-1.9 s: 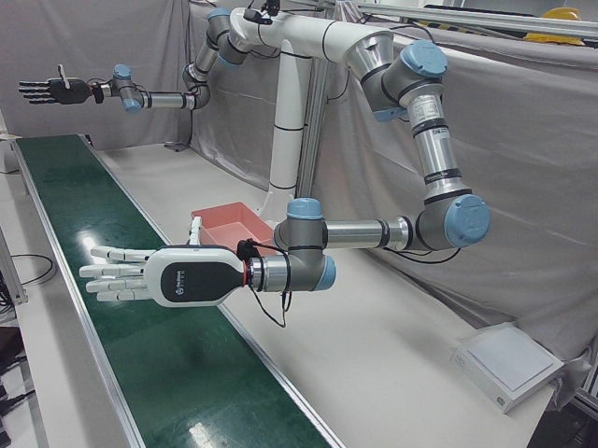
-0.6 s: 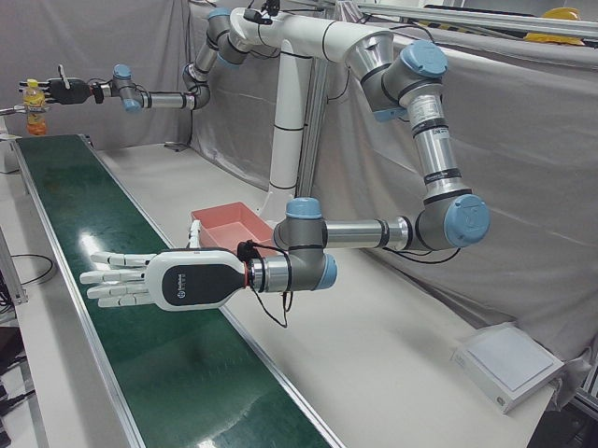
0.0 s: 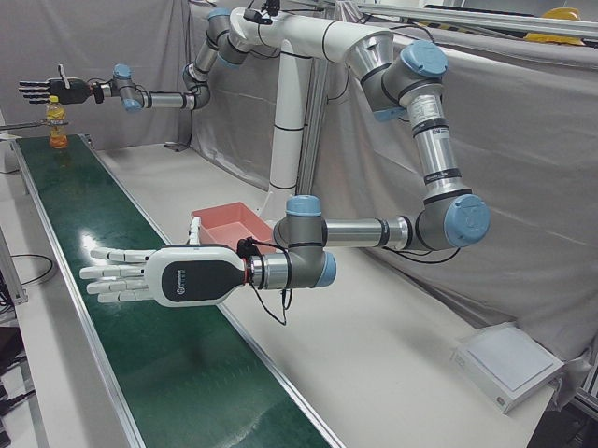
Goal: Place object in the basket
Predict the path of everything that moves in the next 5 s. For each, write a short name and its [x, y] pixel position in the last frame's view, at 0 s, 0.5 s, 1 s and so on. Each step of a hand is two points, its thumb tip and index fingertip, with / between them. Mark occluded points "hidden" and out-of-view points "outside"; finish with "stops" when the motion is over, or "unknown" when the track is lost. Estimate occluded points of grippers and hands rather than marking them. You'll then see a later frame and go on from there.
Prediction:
yellow-capped iced tea bottle: [56, 123] [53, 127] [51, 130] [50, 132] [51, 134] [52, 135] [53, 137] [54, 138] [55, 140] stops
right robot hand: [196, 218]/[91, 252] [195, 227]/[91, 262] [193, 235]/[92, 272] [193, 240]/[92, 278] [193, 240]/[90, 279] [194, 239]/[89, 279] [194, 238]/[89, 278] [194, 238]/[89, 276] stops

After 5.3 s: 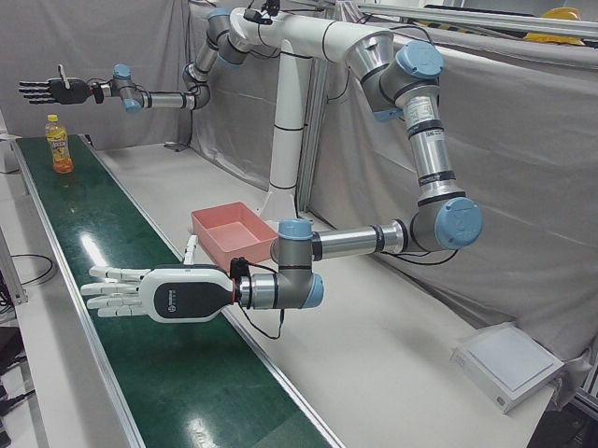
yellow-capped iced tea bottle: [58, 146] [59, 147] [60, 149] [62, 151] [63, 153] [64, 155] [66, 157] [68, 159] [69, 161] [70, 163] [71, 165]

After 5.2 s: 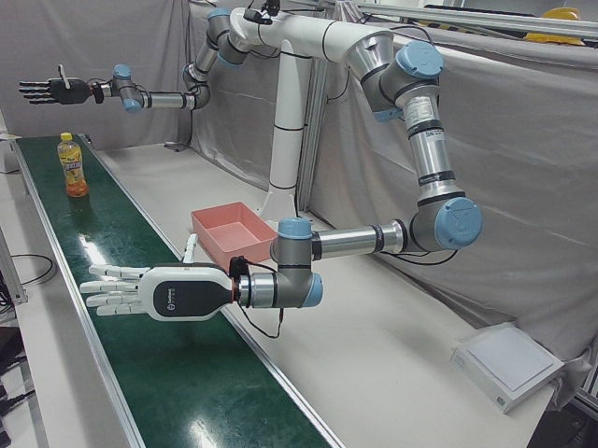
yellow-capped iced tea bottle: [72, 166] [74, 169] [75, 171] [77, 174] [79, 176] [80, 179] [82, 181] [83, 184] [85, 187] [87, 190] [89, 193]

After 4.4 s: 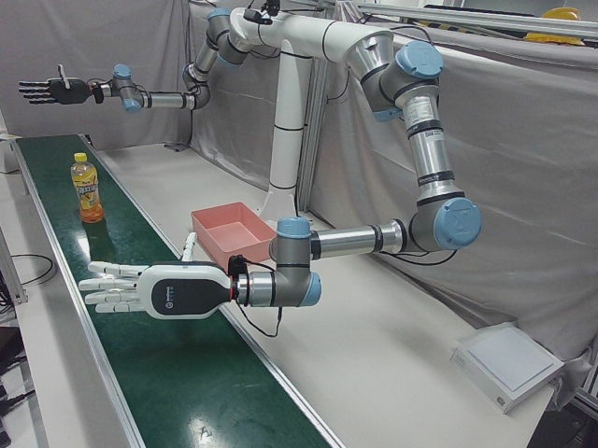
yellow-capped iced tea bottle: [87, 189] [89, 193] [91, 196] [93, 199] [95, 202] [97, 206] [99, 210] [101, 213] [103, 215] [105, 218] [108, 211]
right robot hand: [193, 233]/[89, 266] [192, 231]/[87, 264] [185, 226]/[81, 255] [174, 215]/[70, 240] [163, 207]/[60, 229] [158, 207]/[58, 228] [153, 206]/[56, 228] [148, 201]/[55, 221] [143, 196]/[54, 213] [138, 191]/[53, 205] [130, 188]/[67, 196]

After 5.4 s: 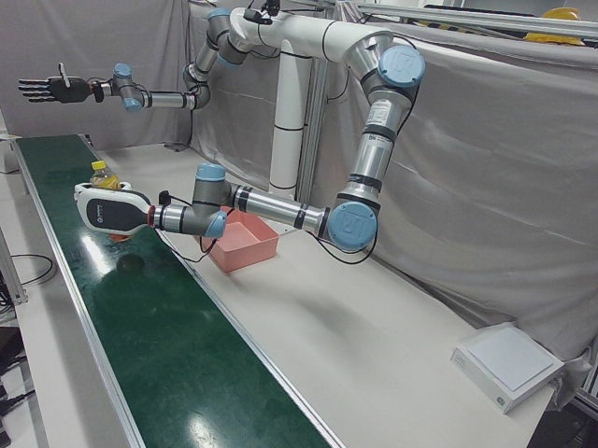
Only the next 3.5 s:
yellow-capped iced tea bottle: [110, 203] [139, 190] [168, 176] [193, 176] [213, 183] [216, 200] [219, 217] [221, 227]
right robot hand: [123, 185]/[80, 187] [152, 173]/[113, 174] [180, 161]/[146, 161] [205, 160]/[172, 162] [226, 162]/[191, 166] [236, 158]/[191, 163] [246, 155]/[191, 160] [251, 153]/[191, 159]

